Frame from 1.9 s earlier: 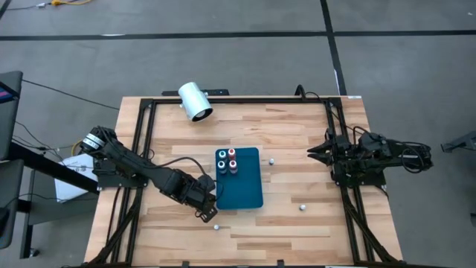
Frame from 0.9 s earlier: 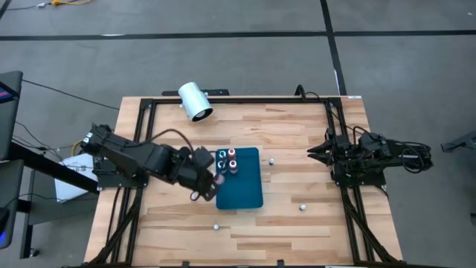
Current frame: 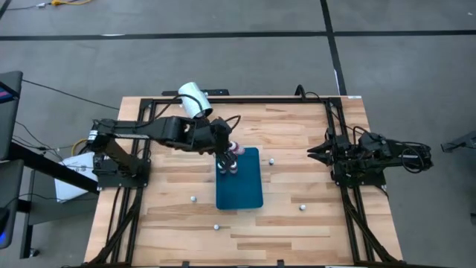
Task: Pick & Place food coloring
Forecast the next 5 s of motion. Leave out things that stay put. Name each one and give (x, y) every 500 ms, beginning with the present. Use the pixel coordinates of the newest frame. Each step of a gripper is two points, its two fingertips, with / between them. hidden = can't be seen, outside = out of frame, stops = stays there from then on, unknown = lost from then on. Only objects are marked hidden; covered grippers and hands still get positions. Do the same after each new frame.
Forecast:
pink food coloring bottle: (237, 149) (242, 159) stops
robot's left gripper: (230, 143)/(231, 144) (240, 150)/(241, 151) (243, 152)/(243, 153) (242, 148)/(243, 149) (242, 147)/(243, 148) (245, 147)/(246, 148) (241, 147)/(241, 149) (240, 147)/(242, 150) (245, 145)/(247, 148) (225, 148)/(226, 152) (199, 160)/(202, 163)

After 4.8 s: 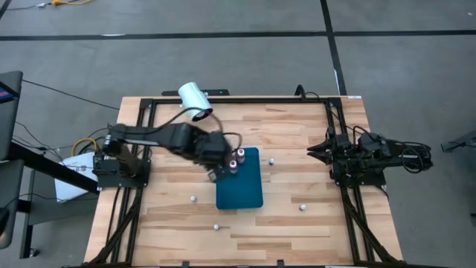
robot's left gripper: (213, 155)/(215, 159) (188, 168)/(191, 171) (187, 182)/(191, 184) (188, 189)/(194, 194) (190, 196)/(197, 200) (192, 198)/(198, 202) (192, 199)/(196, 202) (192, 198)/(195, 200) (208, 183)/(210, 185) (218, 177)/(220, 180) (224, 181)/(226, 184)

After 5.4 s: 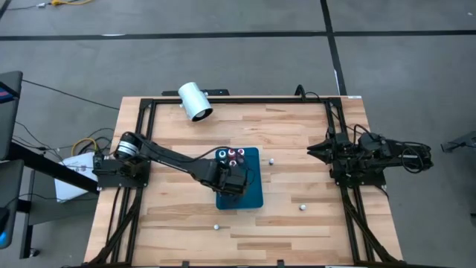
robot's left gripper: (226, 184)/(228, 187) (224, 181)/(224, 185) (222, 185)/(223, 188) (223, 185)/(224, 189) (225, 184)/(226, 187) (224, 182)/(226, 189) (225, 178)/(227, 185) (222, 190)/(226, 198) (218, 221)/(224, 227) (212, 236)/(220, 241) (214, 230)/(221, 233)

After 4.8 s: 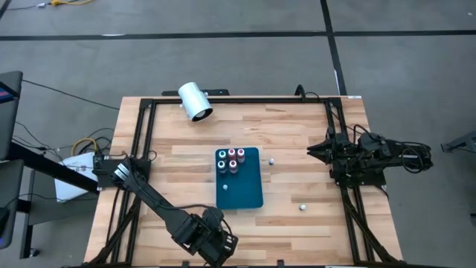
robot's left gripper: (215, 233)/(222, 237) (213, 230)/(221, 233) (211, 225)/(219, 227) (213, 220)/(221, 222) (214, 222)/(221, 225) (217, 225)/(220, 226) (220, 227)/(224, 228) (237, 221)/(240, 223) (247, 187)/(250, 189) (244, 171)/(247, 174) (237, 182)/(241, 184)

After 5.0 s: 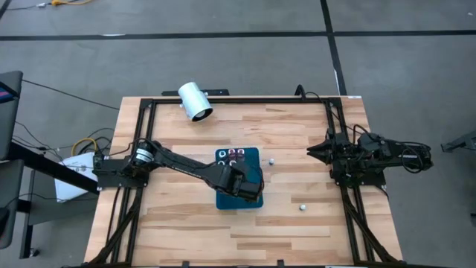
robot's left gripper: (237, 182)/(241, 184) (235, 187)/(238, 188) (236, 188)/(239, 190) (236, 186)/(239, 188) (233, 183)/(236, 185) (231, 184)/(234, 185) (229, 183)/(234, 187) (231, 182)/(237, 186) (231, 184)/(237, 188) (230, 176)/(236, 180) (232, 170)/(238, 176)

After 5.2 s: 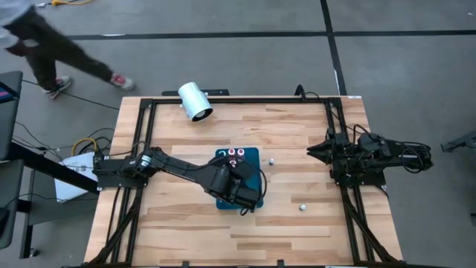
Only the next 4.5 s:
robot's left gripper: (233, 171)/(238, 178) (235, 164)/(240, 171) (234, 163)/(239, 170) (229, 145)/(234, 152) (215, 129)/(221, 138) (193, 124)/(199, 132) (184, 134)/(188, 141) (177, 140)/(180, 147) (174, 142)/(177, 148) (172, 141)/(175, 147)
robot's right gripper: (307, 152)/(307, 149) (306, 152)/(306, 150) (297, 156)/(297, 153) (296, 156)/(296, 153) (294, 156)/(294, 153) (285, 155)/(285, 152) (276, 158)/(277, 155) (271, 163)/(272, 158) (271, 166)/(272, 158) (270, 168)/(271, 160)

